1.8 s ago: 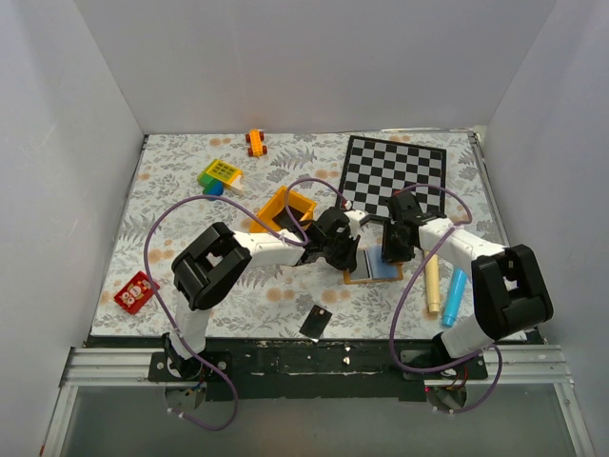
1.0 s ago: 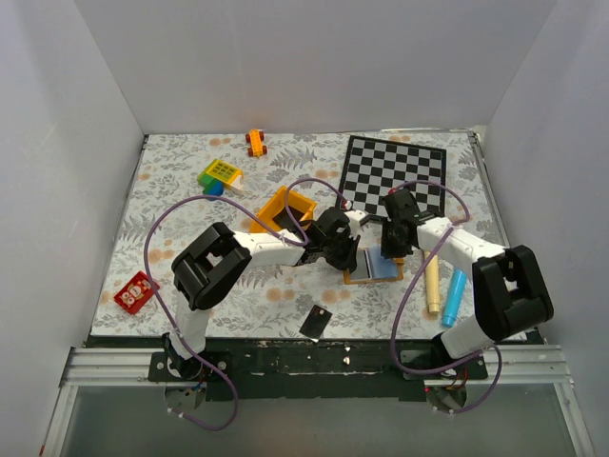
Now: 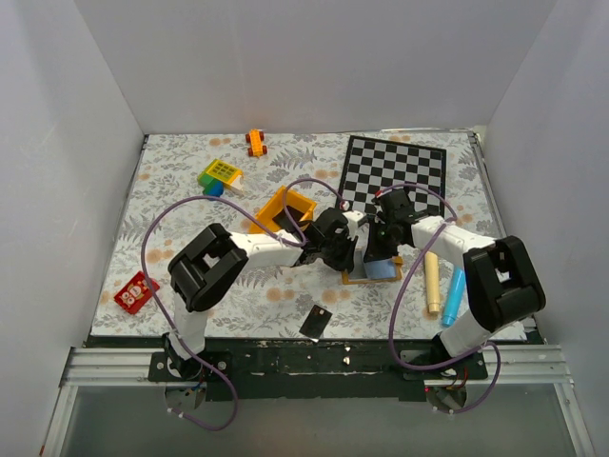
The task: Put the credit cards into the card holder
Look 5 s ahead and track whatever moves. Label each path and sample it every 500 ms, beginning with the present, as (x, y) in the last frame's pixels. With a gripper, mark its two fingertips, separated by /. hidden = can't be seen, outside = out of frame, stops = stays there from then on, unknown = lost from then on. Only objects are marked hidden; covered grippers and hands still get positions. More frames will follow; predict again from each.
robot's left gripper: (352, 267)/(353, 267) (367, 253)/(368, 253) (362, 271)/(362, 272) (366, 262)/(367, 262) (367, 266)/(368, 266) (370, 268)/(371, 268) (370, 268)/(370, 268) (364, 267)/(365, 268) (361, 257)/(362, 257) (346, 256)/(348, 257) (336, 253)/(337, 253)
robot's right gripper: (365, 259)/(365, 259) (364, 261)/(364, 261) (363, 261)/(363, 261) (362, 261)/(362, 261) (362, 261)/(362, 261) (363, 261)/(363, 261) (380, 256)/(380, 256) (381, 262)/(381, 262) (380, 263)/(380, 263) (375, 260)/(375, 260) (362, 261)/(362, 261)

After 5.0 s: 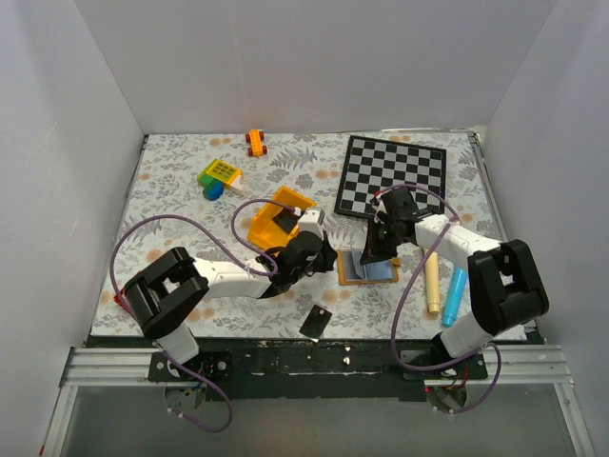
black credit card: (316, 323) (316, 323) (316, 323) (316, 323) (316, 323) (317, 323) (320, 324) (324, 329) (324, 329) (323, 325) (331, 304)
robot's left gripper: (335, 253)/(336, 253) (333, 248)/(334, 249) (323, 250)/(324, 250) (309, 287)/(310, 287) (301, 318)/(311, 323) (301, 313)/(307, 315) (312, 314)/(318, 317) (315, 319)/(320, 322) (315, 320)/(320, 322) (314, 322)/(319, 325) (306, 321)/(311, 323)
robot's right gripper: (361, 261)/(361, 261) (355, 268)/(355, 268) (355, 256)/(355, 256) (343, 289)/(352, 289) (338, 304)/(349, 304) (335, 310)/(345, 311) (339, 320)/(349, 321) (334, 333)/(344, 336) (323, 338)/(333, 342) (323, 340)/(325, 341) (331, 322)/(331, 322)

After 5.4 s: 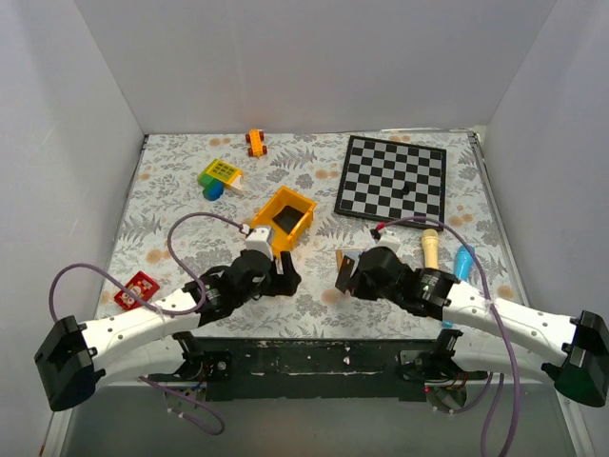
black credit card: (344, 274) (320, 231) (304, 199) (296, 191) (293, 194) (300, 199) (303, 199) (302, 203) (301, 210) (300, 218) (300, 221)
orange plastic bin: (283, 221) (283, 221) (283, 221) (283, 221) (289, 223) (293, 223) stops
stack of black cards: (288, 219) (288, 219) (288, 219) (288, 219) (293, 220) (296, 220) (296, 220) (297, 220) stops
robot's left gripper: (275, 275)/(299, 277) (244, 240)/(269, 232) (231, 220)/(246, 212) (244, 219)/(246, 217) (259, 228)/(261, 227) (260, 231)/(263, 230) (257, 226)/(260, 225) (241, 228)/(251, 223) (227, 229)/(243, 221) (223, 228)/(238, 221) (222, 227)/(238, 220)
robot's right gripper: (347, 284)/(347, 284) (332, 234)/(332, 234) (305, 202)/(305, 202) (303, 201)/(303, 201) (299, 200)/(299, 200) (307, 204)/(307, 204) (313, 205)/(313, 205) (308, 201)/(308, 201) (311, 204)/(311, 204) (312, 215)/(314, 204) (297, 213)/(301, 202)

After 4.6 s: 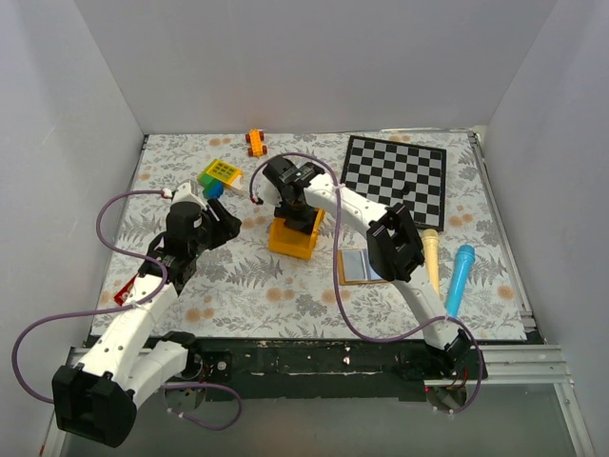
robot's left gripper: (222, 228)/(238, 220) (222, 227)/(237, 219) (226, 226)/(241, 219) (225, 227)/(241, 218) (222, 227)/(240, 218) (218, 231)/(245, 217) (217, 230)/(244, 216) (216, 229)/(243, 215) (223, 225)/(250, 213) (274, 202)/(275, 202) (294, 192)/(313, 201)
robot's right gripper: (309, 219)/(312, 204) (296, 212)/(301, 201) (284, 212)/(289, 202) (272, 212)/(278, 202) (290, 172)/(301, 168) (305, 170)/(317, 173) (305, 166)/(315, 170) (307, 148)/(309, 155) (324, 153)/(333, 156) (327, 187)/(336, 190) (329, 189)/(336, 190)

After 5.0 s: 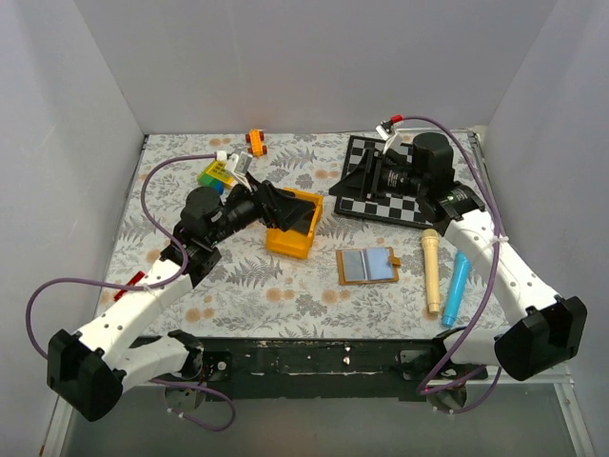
robot's left gripper: (294, 193)/(313, 201) (303, 187)/(313, 201) (313, 181)/(326, 189) (303, 181)/(317, 191) (277, 190)/(301, 191) (233, 226)/(261, 213) (231, 226)/(259, 214) (216, 229)/(243, 213) stops
robot's right gripper: (330, 189)/(336, 190) (325, 187)/(327, 187) (326, 187)/(327, 185) (327, 188)/(327, 188) (326, 187)/(341, 185) (312, 193)/(314, 192) (297, 201)/(297, 201) (288, 202)/(288, 202) (280, 204)/(280, 204) (292, 220)/(292, 220) (287, 220)/(287, 220)

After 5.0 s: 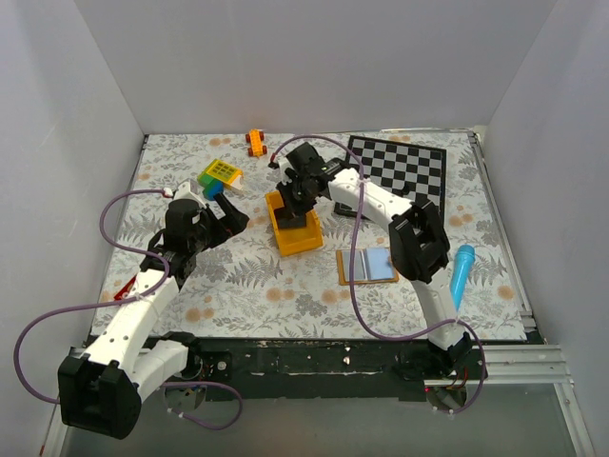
robot's left gripper: (219, 231)/(246, 216) (219, 231)/(246, 216) (218, 231)/(245, 216) (218, 231)/(245, 216) (219, 231)/(245, 216) (213, 232)/(239, 216) (192, 243)/(211, 220) (195, 242)/(213, 219) stops
robot's right gripper: (287, 220)/(287, 220) (273, 232)/(273, 232) (282, 232)/(282, 232) (283, 236)/(283, 236) (267, 232)/(267, 232) (281, 231)/(287, 228) (278, 220)/(290, 206) (281, 231)/(292, 212) (284, 232)/(294, 213) (287, 227)/(296, 210) (290, 224)/(295, 214)

